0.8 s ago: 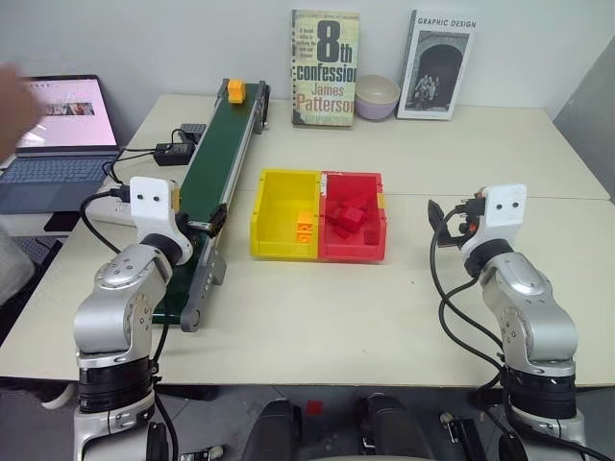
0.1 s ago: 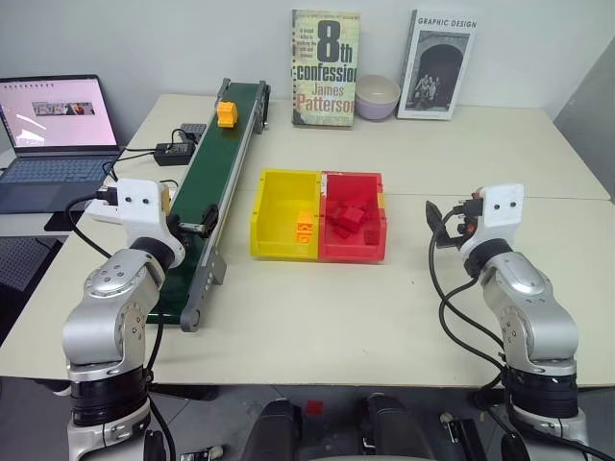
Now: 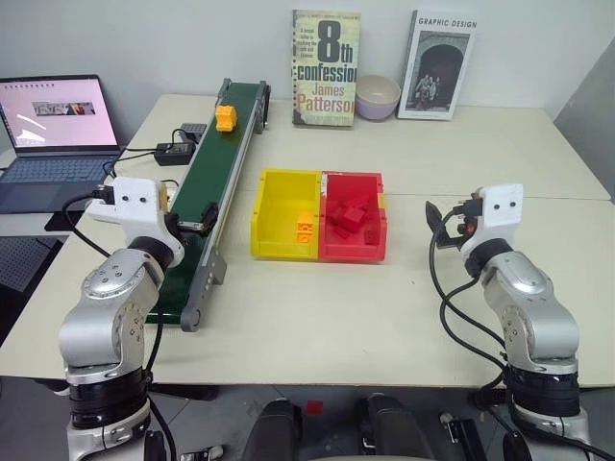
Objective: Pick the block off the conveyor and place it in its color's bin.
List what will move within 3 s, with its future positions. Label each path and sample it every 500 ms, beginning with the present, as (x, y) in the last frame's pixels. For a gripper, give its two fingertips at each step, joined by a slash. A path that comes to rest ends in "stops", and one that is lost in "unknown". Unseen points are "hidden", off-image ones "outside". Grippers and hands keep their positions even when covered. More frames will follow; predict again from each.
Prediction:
yellow-orange toy block: (226, 118) (218, 138) (208, 161) (196, 189) (205, 187) (219, 176) (234, 166)
left gripper: (214, 203)/(155, 198) (205, 200)/(146, 197) (203, 200)/(144, 196) (208, 199)/(163, 197) (224, 189)/(184, 186) (242, 177)/(206, 172) (259, 164)/(227, 158)
right gripper: (426, 202)/(479, 191) (374, 200)/(401, 172) (335, 226)/(350, 186) (326, 230)/(342, 189) (333, 228)/(352, 187) (342, 226)/(364, 186) (351, 225)/(377, 184)

